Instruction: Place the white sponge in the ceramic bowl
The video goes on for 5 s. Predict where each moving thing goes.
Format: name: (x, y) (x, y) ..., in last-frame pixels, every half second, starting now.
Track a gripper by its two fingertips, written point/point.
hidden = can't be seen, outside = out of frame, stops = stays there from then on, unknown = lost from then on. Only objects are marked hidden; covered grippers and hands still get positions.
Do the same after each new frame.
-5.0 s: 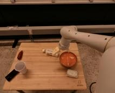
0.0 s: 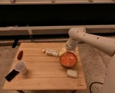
robot's right gripper: (60, 55)/(72, 51) (60, 55)/(72, 51) (60, 55)/(72, 51) (60, 54)/(72, 50) (60, 54)/(72, 50) (61, 55)/(72, 50) (61, 55)/(72, 50) (62, 60)/(75, 54) (64, 65)/(78, 59) (65, 69)/(79, 64) (65, 71)/(79, 65)

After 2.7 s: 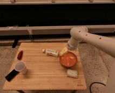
robot's right gripper: (61, 54)/(73, 50) (61, 57)/(73, 52) (63, 62)/(76, 56) (65, 67)/(78, 61) (65, 71)/(79, 65) (65, 71)/(79, 65) (66, 71)/(79, 66) (66, 71)/(79, 67) (66, 71)/(80, 67) (66, 71)/(80, 68) (66, 71)/(80, 68)

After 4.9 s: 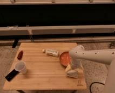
robot's right gripper: (66, 71)/(80, 68) (67, 71)/(81, 68) (67, 71)/(81, 69) (66, 73)/(79, 70) (65, 74)/(78, 70) (65, 75)/(77, 71) (68, 73)/(73, 72) (70, 72)/(71, 72) (70, 72)/(71, 72) (70, 72)/(71, 71) (70, 71)/(71, 71)

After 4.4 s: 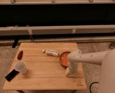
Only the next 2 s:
white sponge: (72, 73) (72, 73) (71, 72) (71, 71) (70, 71)
robot's right gripper: (70, 72)/(71, 72) (70, 71)/(71, 71) (70, 70)/(70, 70) (70, 70)/(70, 69) (69, 68)/(70, 68)

